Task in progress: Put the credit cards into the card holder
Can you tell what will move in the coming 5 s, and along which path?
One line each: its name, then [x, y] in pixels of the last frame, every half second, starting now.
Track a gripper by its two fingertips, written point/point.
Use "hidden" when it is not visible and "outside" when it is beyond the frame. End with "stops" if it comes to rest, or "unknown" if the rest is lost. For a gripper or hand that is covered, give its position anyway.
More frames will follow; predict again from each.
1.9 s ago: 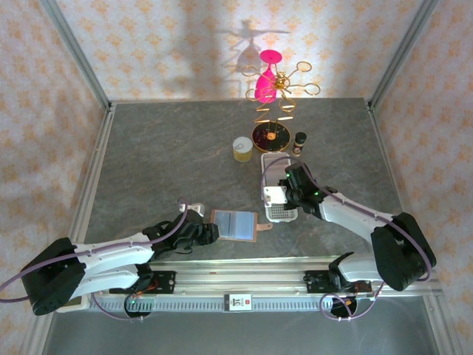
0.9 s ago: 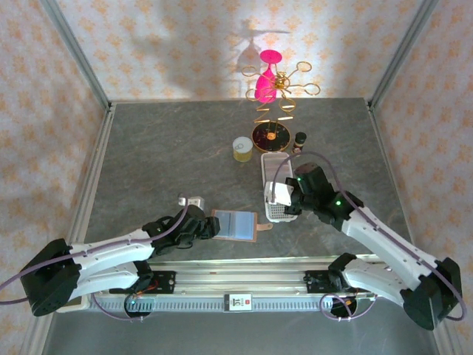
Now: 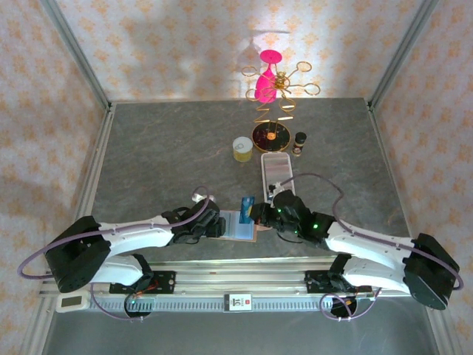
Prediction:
blue credit card: [247, 210] [242, 220] [237, 220] [234, 220] [233, 221] stops
robot's right gripper: [250, 210]/[250, 210] [244, 221]/[244, 221] [239, 219]/[240, 219] [237, 220]/[237, 220] [236, 221]/[236, 221] [235, 222]/[235, 222] [234, 221]/[234, 222] [234, 222]/[234, 222] [231, 222]/[231, 222] [227, 220]/[235, 222] [226, 222]/[232, 223]

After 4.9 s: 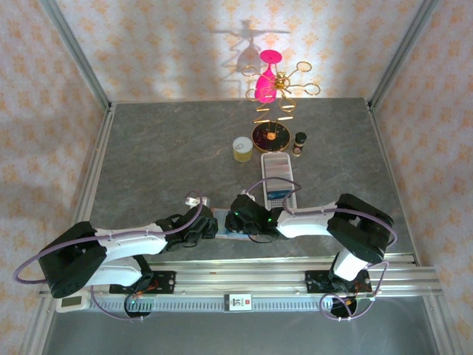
robot's right gripper: [228, 222]/[232, 223] [230, 221]/[241, 222] [235, 222]/[240, 222] [230, 221]/[234, 222] [226, 221]/[231, 222] [237, 219]/[246, 220] [242, 224]/[251, 226] [243, 223]/[251, 224] [237, 226]/[245, 227] [227, 225]/[235, 226] [217, 221]/[225, 223]

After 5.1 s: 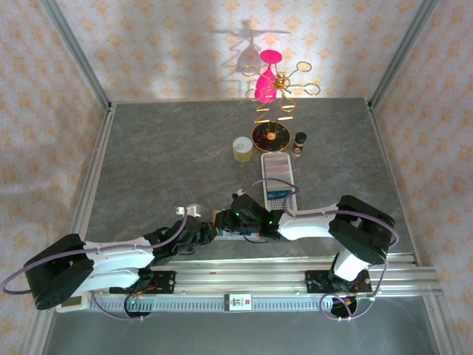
blue credit card: [279, 195] hidden hidden hidden hidden hidden hidden [276, 196] [279, 208] stops
robot's left gripper: [211, 229]/[216, 228] [192, 232]/[200, 230] [190, 221]/[200, 219] [195, 223]/[205, 221] [197, 225]/[204, 224] [199, 226]/[206, 226] [200, 227]/[207, 226] [200, 229]/[212, 227] [204, 224]/[219, 224] stops
robot's right gripper: [216, 221]/[223, 223] [206, 203]/[212, 204] [253, 184]/[264, 165] [285, 198]/[285, 173] [279, 196]/[278, 177] [280, 192]/[279, 181] [280, 190]/[280, 184] [278, 188]/[278, 186] [274, 188]/[277, 182] [278, 206]/[283, 190] [280, 196]/[281, 178]

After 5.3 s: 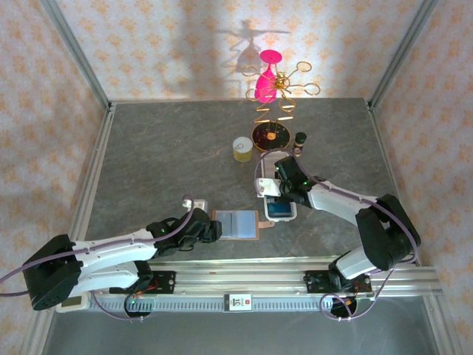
blue credit card: hidden hidden hidden [271, 195] [258, 201] [247, 213] [239, 220] [237, 219] [236, 220] stops
robot's right gripper: [278, 193]/[278, 179] [278, 188]/[278, 181] [279, 187]/[279, 186] [272, 193]/[272, 193] [258, 194]/[259, 193] [243, 217]/[243, 217] [240, 218]/[240, 218] [239, 217]/[239, 217] [238, 217]/[238, 217] [236, 221]/[236, 221] [237, 223]/[237, 223]

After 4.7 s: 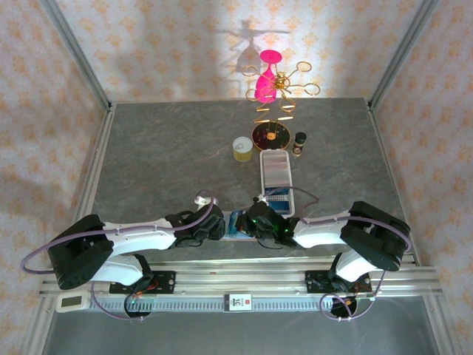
blue credit card: [236, 223] [236, 224] [235, 225] [236, 225] [235, 226] [234, 225] [232, 225] [229, 225] [226, 225] stops
robot's right gripper: [237, 222]/[237, 222] [235, 224]/[235, 224] [234, 225]/[234, 225] [232, 224]/[239, 226] [229, 225]/[235, 226] [227, 221]/[239, 224] [235, 223]/[241, 224] [232, 222]/[234, 222] [228, 222]/[230, 222] [229, 221]/[233, 221] [231, 224]/[231, 224]

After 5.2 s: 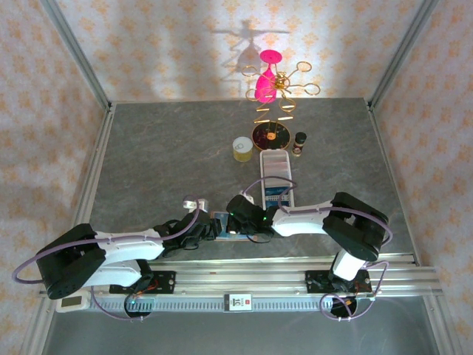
robot's left gripper: [211, 226]/[219, 225] [212, 226]/[217, 225] [212, 226]/[217, 225] [212, 226]/[217, 225] [212, 226]/[217, 225] [212, 226]/[217, 225] [212, 226]/[217, 226] [210, 229]/[216, 228] [192, 231]/[199, 228] [195, 230]/[203, 228] [203, 229]/[212, 227]
robot's right gripper: [230, 224]/[230, 224] [242, 225]/[248, 226] [244, 228]/[252, 230] [245, 225]/[253, 226] [241, 229]/[249, 230] [230, 228]/[237, 229] [222, 223]/[229, 224] [217, 221]/[223, 223] [212, 219]/[217, 221] [227, 191]/[234, 189] [276, 190]/[283, 168]

